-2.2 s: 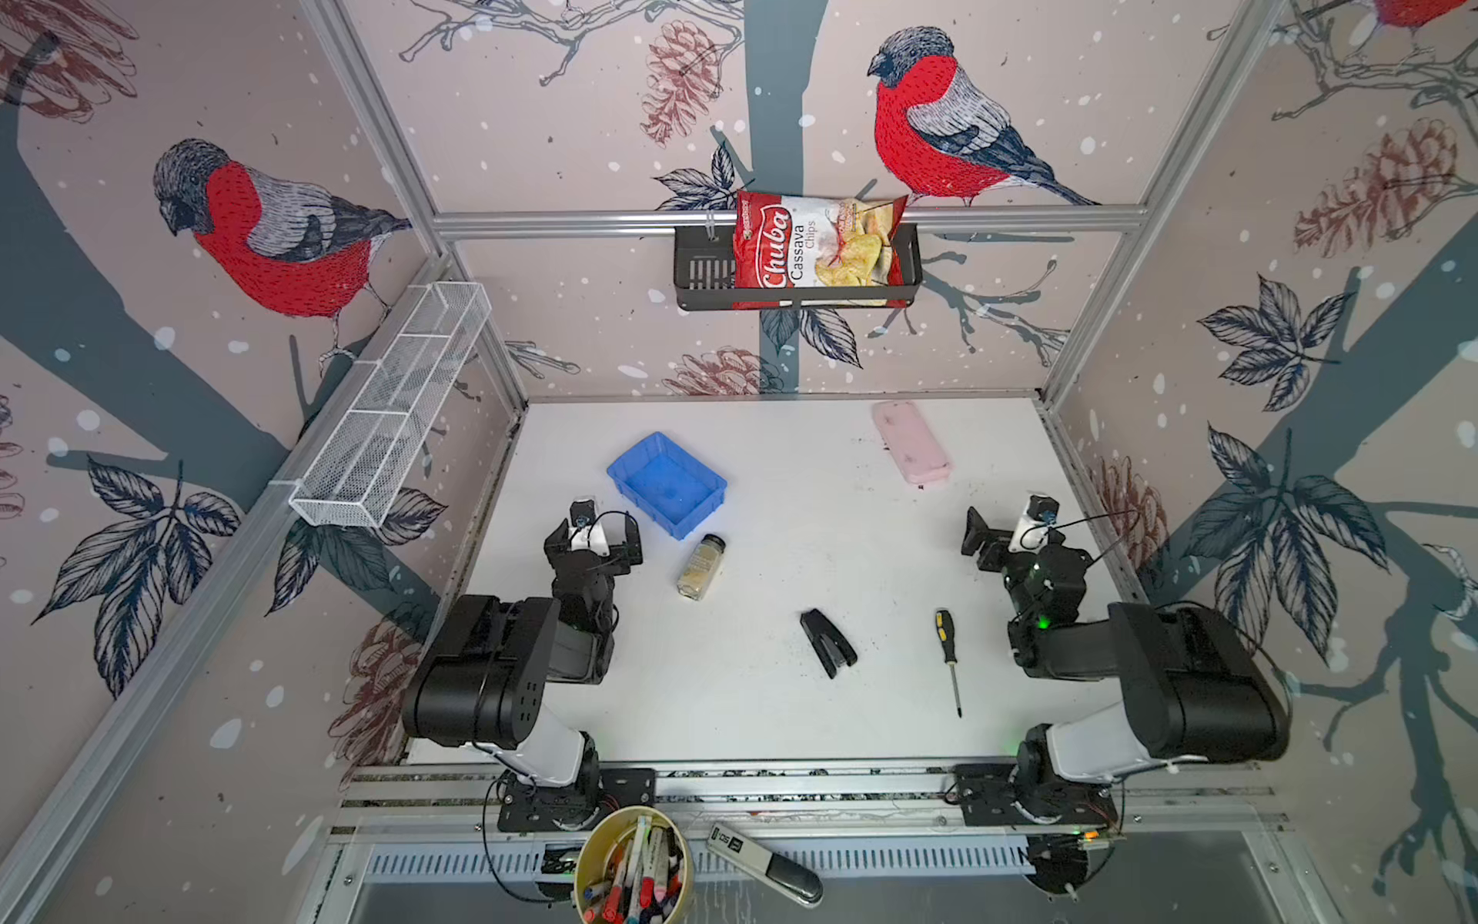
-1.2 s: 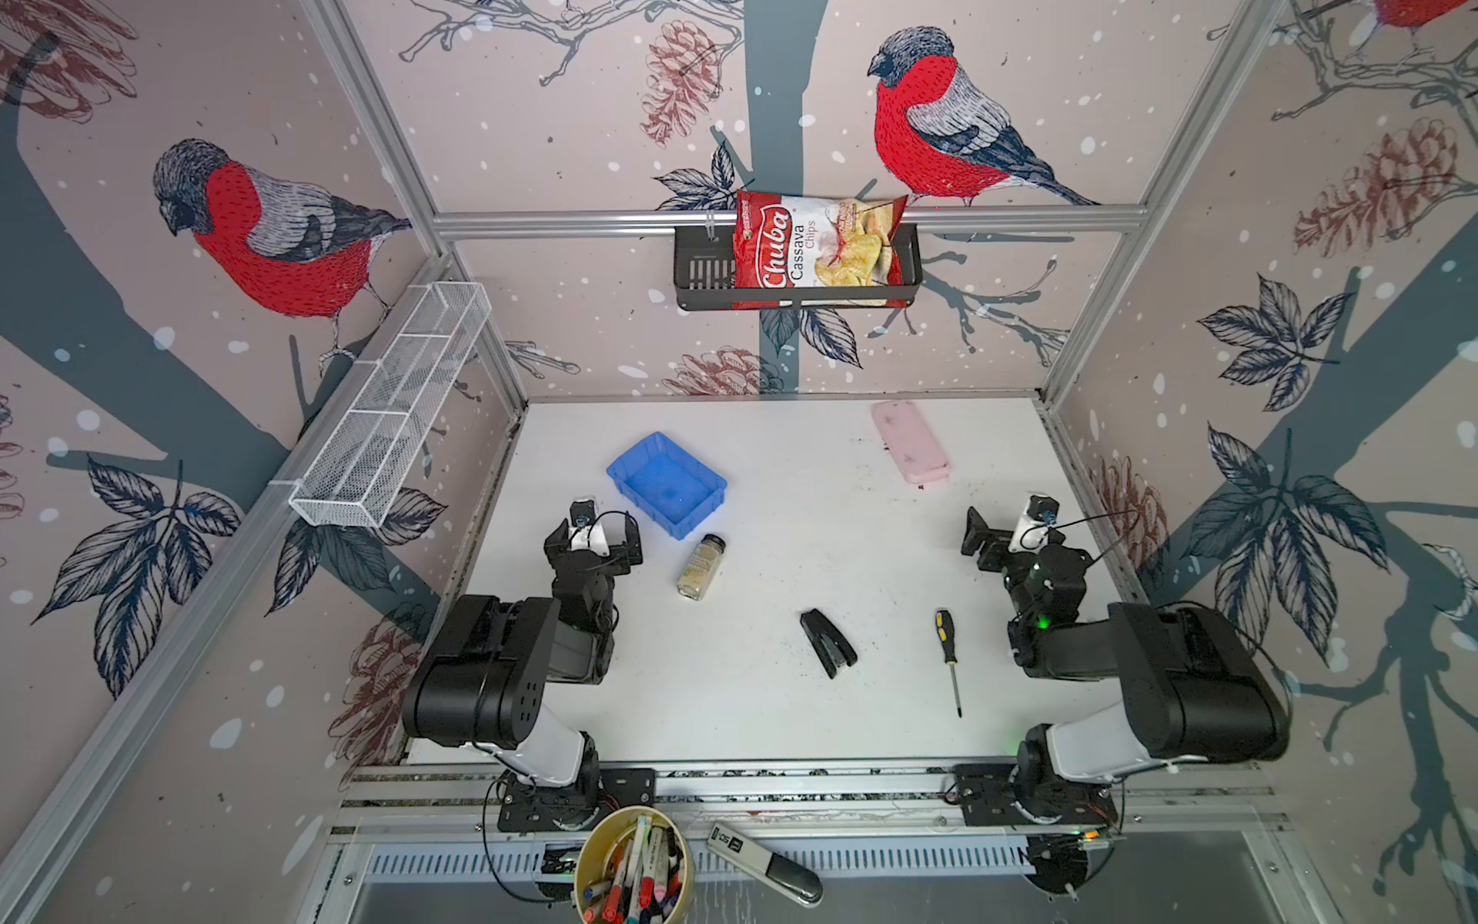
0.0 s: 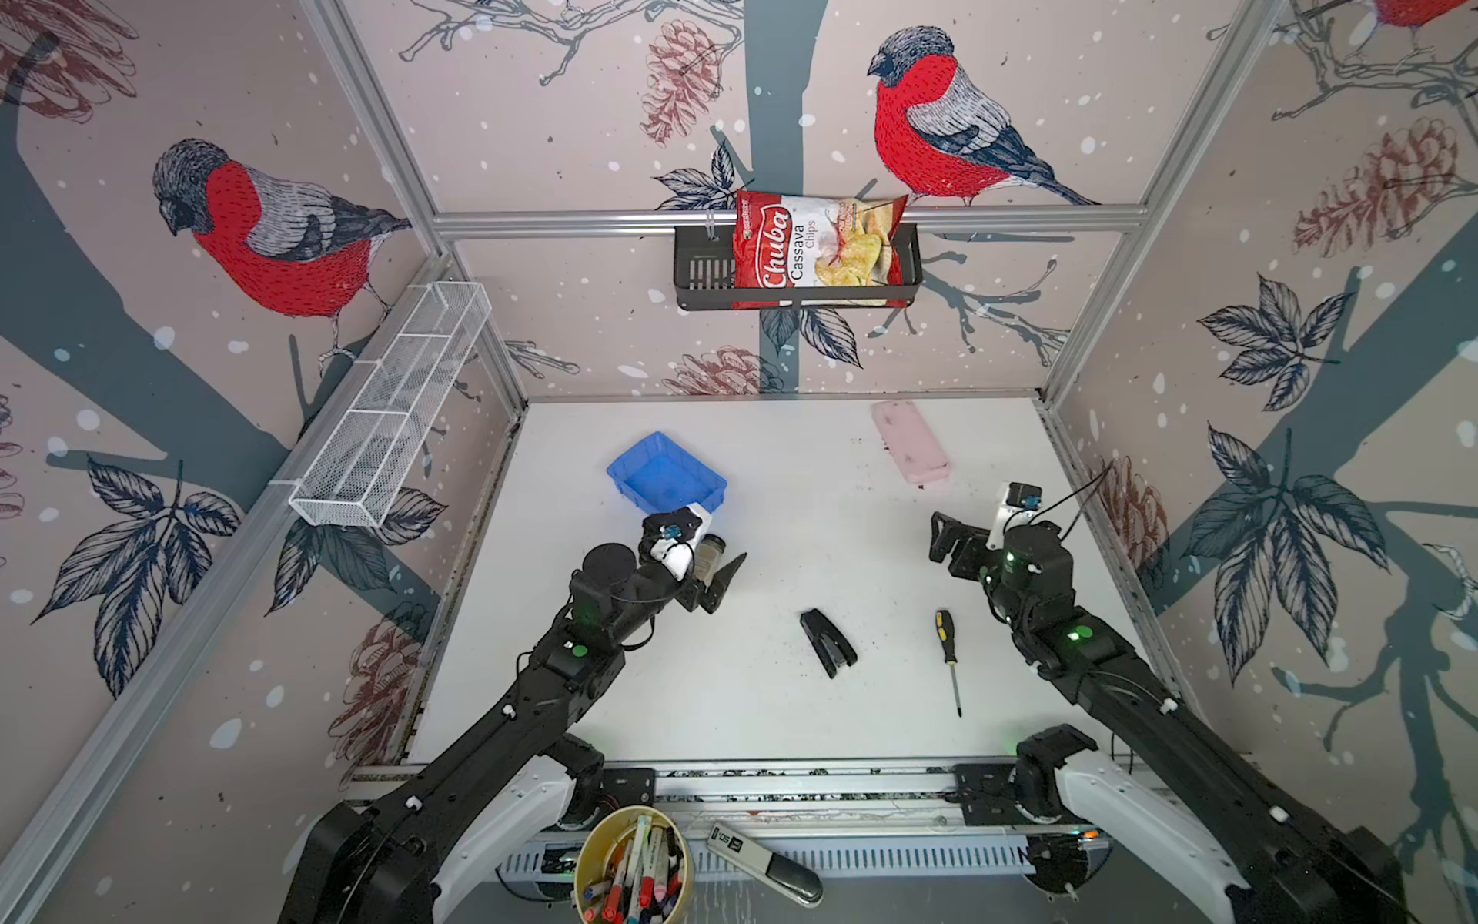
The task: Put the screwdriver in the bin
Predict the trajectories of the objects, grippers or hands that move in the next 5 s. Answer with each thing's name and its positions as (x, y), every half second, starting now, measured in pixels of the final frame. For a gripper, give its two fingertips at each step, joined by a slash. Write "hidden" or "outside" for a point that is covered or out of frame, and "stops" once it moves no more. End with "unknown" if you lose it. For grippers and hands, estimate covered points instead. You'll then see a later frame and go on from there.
black and yellow screwdriver: (949, 651) (949, 651) (949, 651) (949, 651) (946, 651) (937, 636) (917, 603) (875, 566) (839, 557) (827, 557) (827, 557)
robot's left gripper: (697, 513)/(744, 554) (738, 541)/(776, 592) (740, 554)/(777, 604) (742, 559)/(779, 609) (742, 560)/(780, 607) (741, 557)/(781, 599) (760, 550)/(800, 577) (794, 541)/(825, 558) (825, 546)/(847, 566) (829, 549)/(841, 561) (834, 553)/(837, 556)
robot's right gripper: (935, 516)/(991, 529) (915, 565)/(971, 579) (918, 603)/(960, 613) (925, 616)/(953, 623) (932, 617)/(947, 620) (928, 602)/(943, 605) (909, 558)/(922, 561) (862, 519)/(873, 518) (815, 515)/(825, 511) stops

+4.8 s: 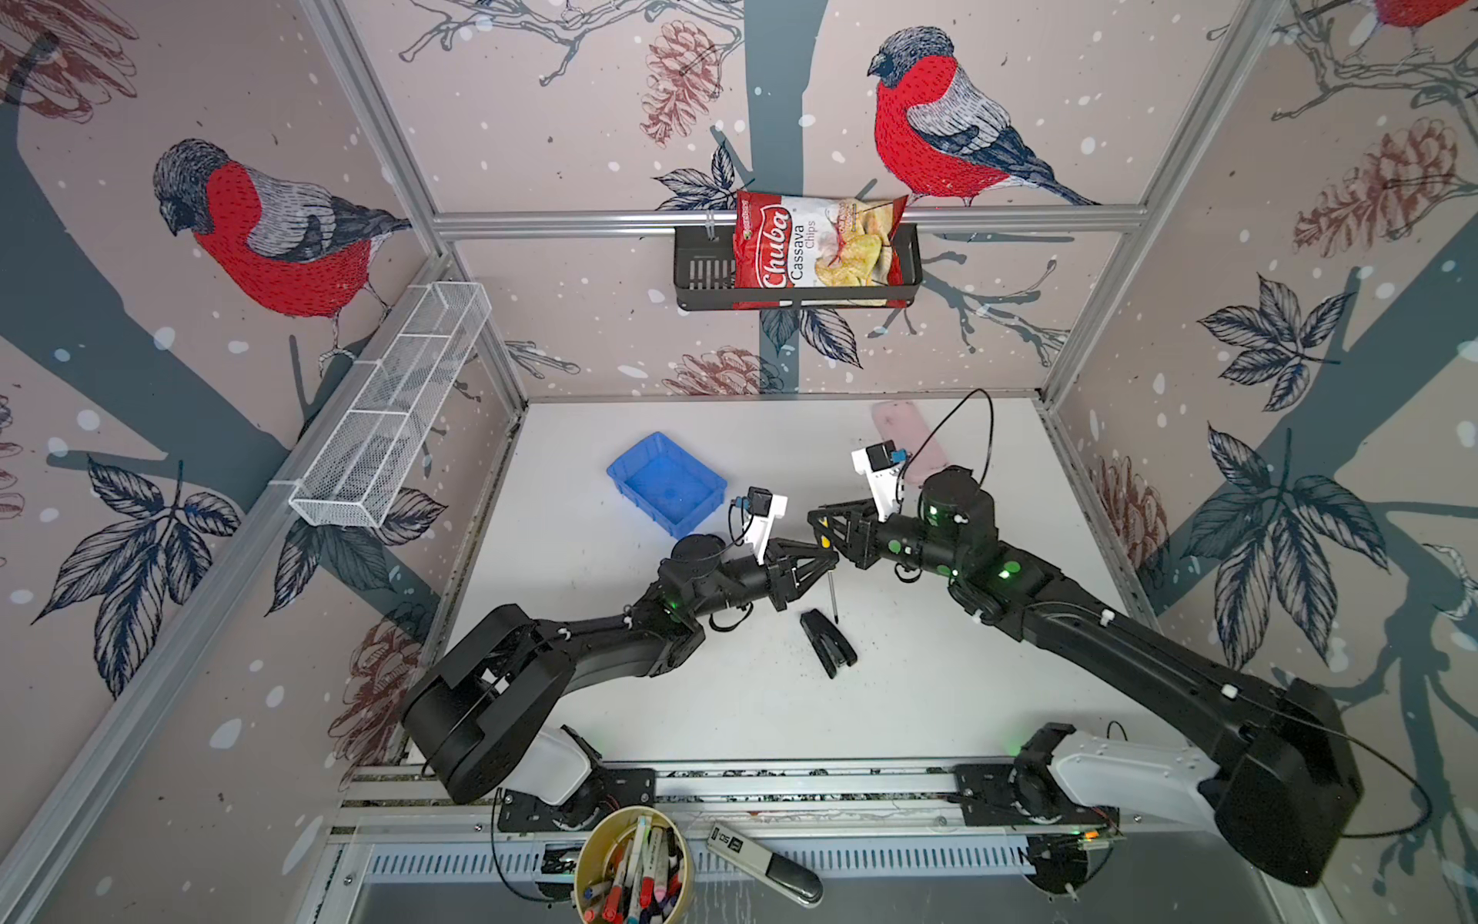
black and yellow screwdriver: (827, 557) (827, 557) (799, 541) (725, 513) (667, 483) (650, 481) (655, 490) stops
robot's left gripper: (833, 552)/(838, 557) (832, 552)/(836, 556) (803, 537)/(808, 539) (726, 512)/(733, 509) (681, 484)/(688, 480) (657, 465)/(664, 460) (658, 481)/(665, 476) (653, 489)/(671, 474) (632, 477)/(668, 448) (597, 498)/(650, 478) (557, 541)/(618, 527)
robot's right gripper: (809, 517)/(818, 512) (811, 515)/(821, 510) (804, 511)/(843, 492) (789, 524)/(833, 501) (771, 544)/(816, 521) (751, 553)/(796, 521) (754, 552)/(799, 520) (755, 553)/(800, 521) (773, 541)/(821, 514) (864, 491)/(918, 488) (960, 507)/(1020, 519)

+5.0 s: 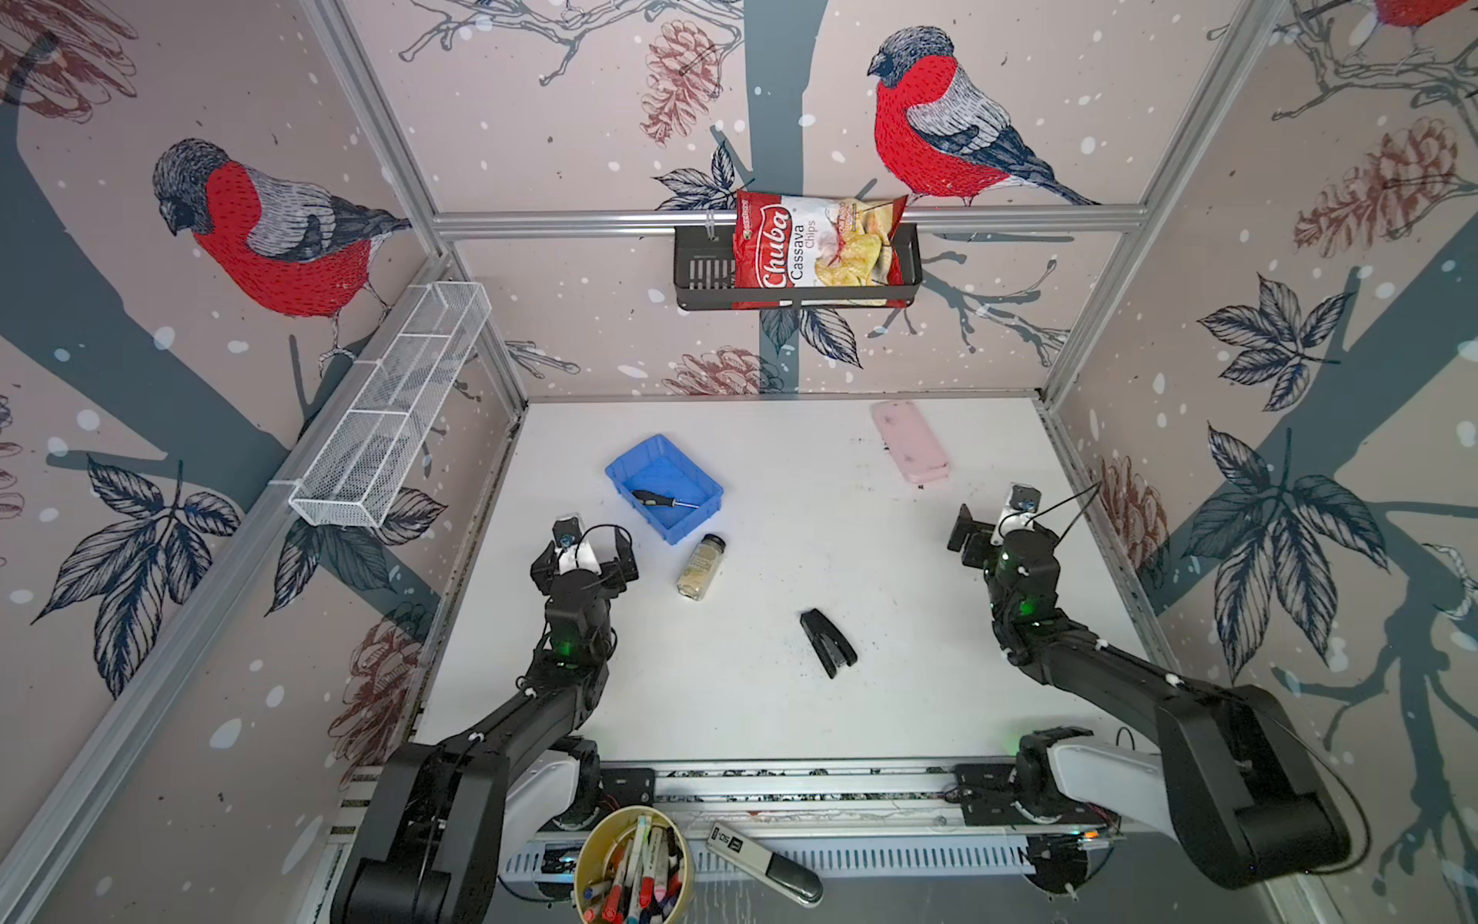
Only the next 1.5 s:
robot's right gripper: (963, 508)/(1023, 519) (990, 517)/(1049, 534) stops

